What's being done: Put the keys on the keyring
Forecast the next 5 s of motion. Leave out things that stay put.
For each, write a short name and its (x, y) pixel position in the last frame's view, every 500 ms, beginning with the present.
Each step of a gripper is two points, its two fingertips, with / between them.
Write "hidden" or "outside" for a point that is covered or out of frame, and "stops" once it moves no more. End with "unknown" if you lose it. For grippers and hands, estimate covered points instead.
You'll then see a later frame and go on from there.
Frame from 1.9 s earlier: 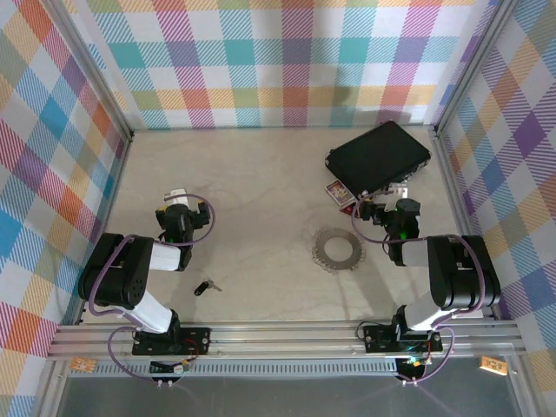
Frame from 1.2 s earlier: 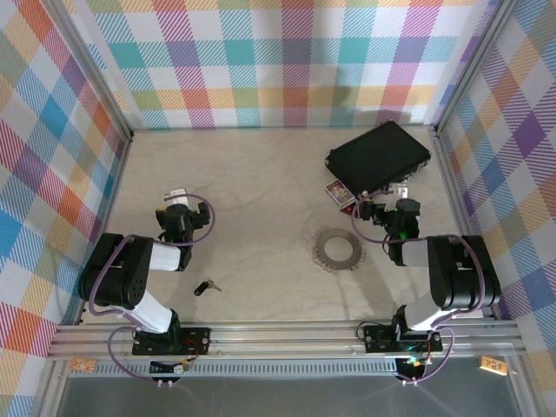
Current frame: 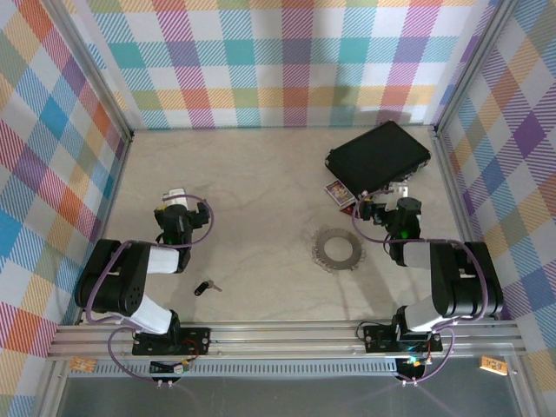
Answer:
robot's left gripper: (168, 206)/(198, 201) (168, 201)/(199, 197) (205, 220)/(231, 215) (253, 241)/(276, 243) (290, 264)/(307, 267) (312, 263)/(323, 266) (315, 260)/(321, 261) (315, 259)/(321, 261) (320, 257)/(327, 259) (324, 260)/(330, 261) (325, 260)/(328, 261)
robot's right gripper: (367, 199)/(396, 199) (376, 184)/(406, 189) (342, 213)/(369, 214) (329, 234)/(354, 237) (332, 235)/(353, 241) (338, 230)/(359, 237) (340, 230)/(360, 237) (342, 228)/(362, 234) stops

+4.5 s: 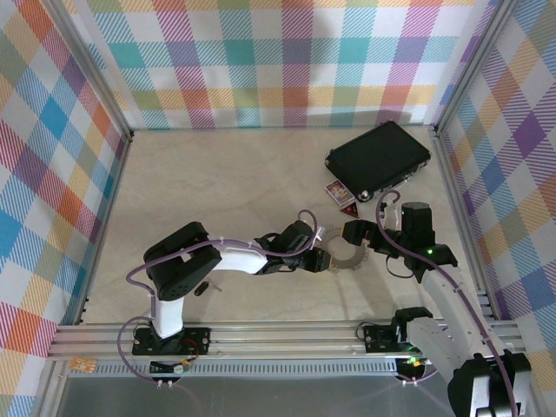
metal ring plate with small keyrings: (341, 248) (342, 248) (342, 248) (342, 248) (342, 248) (342, 248) (338, 250) (306, 255) (295, 242) (280, 245) (284, 260)
robot's left gripper: (324, 260)/(330, 261) (325, 260)/(328, 261) (325, 260)/(327, 261) (324, 259)/(327, 260) (324, 260)/(326, 260) (326, 260)/(326, 260) (321, 258)/(321, 258) (306, 236)/(306, 236) (289, 226)/(289, 227) (282, 226)/(282, 226) (280, 234)/(280, 234)
robot's right gripper: (343, 229)/(364, 235) (345, 230)/(366, 235) (346, 230)/(368, 235) (348, 227)/(370, 231) (352, 227)/(377, 229) (354, 227)/(379, 229) (356, 227)/(381, 228) (347, 223)/(361, 219) (331, 242)/(333, 230) (307, 254)/(310, 236) (305, 256)/(304, 244)

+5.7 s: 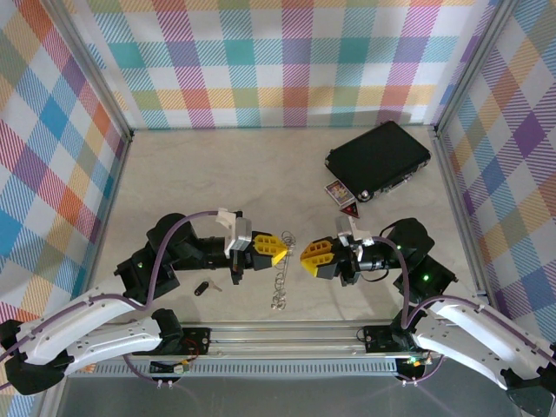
robot's left gripper: (286, 249)/(286, 250) (288, 249)/(288, 250) (290, 251)/(290, 251) (291, 251)/(291, 251) (290, 250)/(290, 251) (289, 252)/(289, 252) (289, 252)/(289, 252) (288, 250)/(288, 251) (286, 253)/(286, 253) (281, 254)/(282, 257) (273, 247)/(277, 262)
robot's right gripper: (302, 263)/(301, 258) (298, 266)/(297, 260) (294, 260)/(294, 258) (293, 260)/(293, 259) (296, 266)/(295, 253) (294, 257)/(295, 245) (290, 257)/(290, 255) stops

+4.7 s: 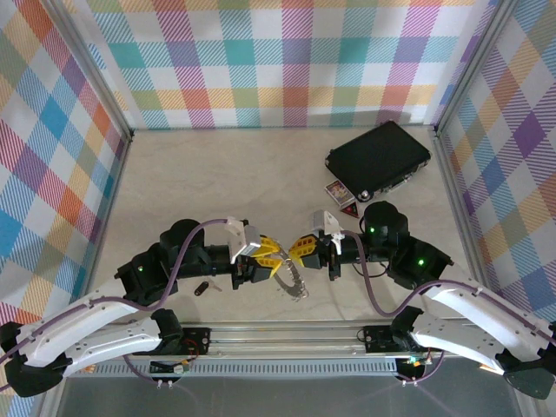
robot's left gripper: (278, 250)/(281, 262) (277, 245)/(281, 261) (281, 243)/(285, 258) (285, 248)/(288, 259) (278, 244)/(279, 251) (284, 249)/(285, 255) (280, 249)/(281, 256) (281, 252)/(283, 260) (283, 253)/(284, 260) (286, 258)/(286, 258) (281, 258)/(281, 259)
robot's right gripper: (290, 253)/(290, 253) (291, 254)/(291, 254) (293, 259)/(293, 259) (293, 260)/(293, 260) (294, 261)/(294, 260) (293, 261)/(293, 261) (293, 261)/(293, 261) (293, 261)/(293, 260) (292, 260)/(292, 259) (291, 259)/(291, 259) (298, 268)/(298, 252)

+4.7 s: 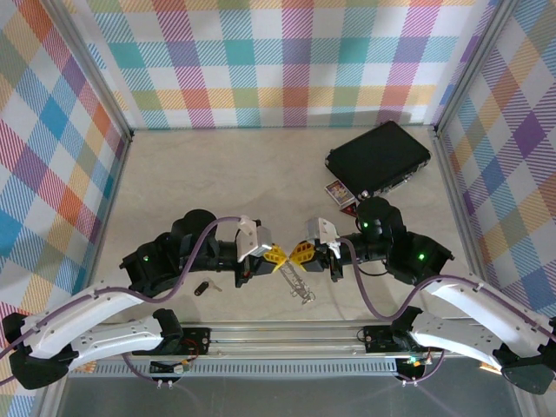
metal ring plate with small keyrings: (294, 275) (291, 278) (289, 281) (288, 279) (287, 276) (286, 273) (284, 266) (284, 263) (285, 266) (285, 268) (300, 273)
robot's left gripper: (285, 258)/(285, 259) (282, 262)/(282, 263) (283, 267)/(283, 267) (285, 264)/(285, 265) (285, 263)/(285, 263) (276, 245)/(281, 281) (277, 251)/(282, 283) (282, 257)/(282, 288) (268, 242)/(273, 266) (285, 251)/(288, 272) (282, 259)/(285, 283)
robot's right gripper: (291, 260)/(291, 259) (297, 265)/(296, 256) (297, 273)/(296, 263) (291, 267)/(291, 259) (288, 264)/(288, 262) (288, 258)/(288, 258) (288, 253)/(288, 253) stops

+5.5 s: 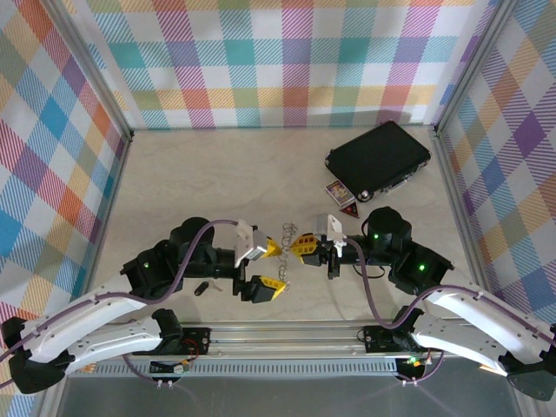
metal ring plate with small keyrings: (286, 258) (291, 262) (292, 262) (288, 258) (284, 259) (283, 264) (293, 274) (287, 270) (282, 270) (280, 274) (268, 274)
robot's left gripper: (281, 254)/(285, 285) (285, 245)/(290, 279) (288, 249)/(293, 281) (290, 261)/(288, 291) (276, 253)/(279, 272) (285, 248)/(287, 260) (285, 251)/(286, 256) (285, 257)/(285, 259) (286, 260)/(286, 260) (281, 257)/(281, 257) (267, 256)/(268, 256)
robot's right gripper: (291, 249)/(291, 248) (292, 248)/(292, 248) (293, 250)/(293, 249) (293, 249)/(293, 249) (293, 248)/(294, 248) (291, 255)/(291, 255) (291, 259)/(291, 258) (290, 260)/(290, 260) (289, 261)/(289, 261) (290, 268)/(289, 252) (284, 252)/(288, 226)

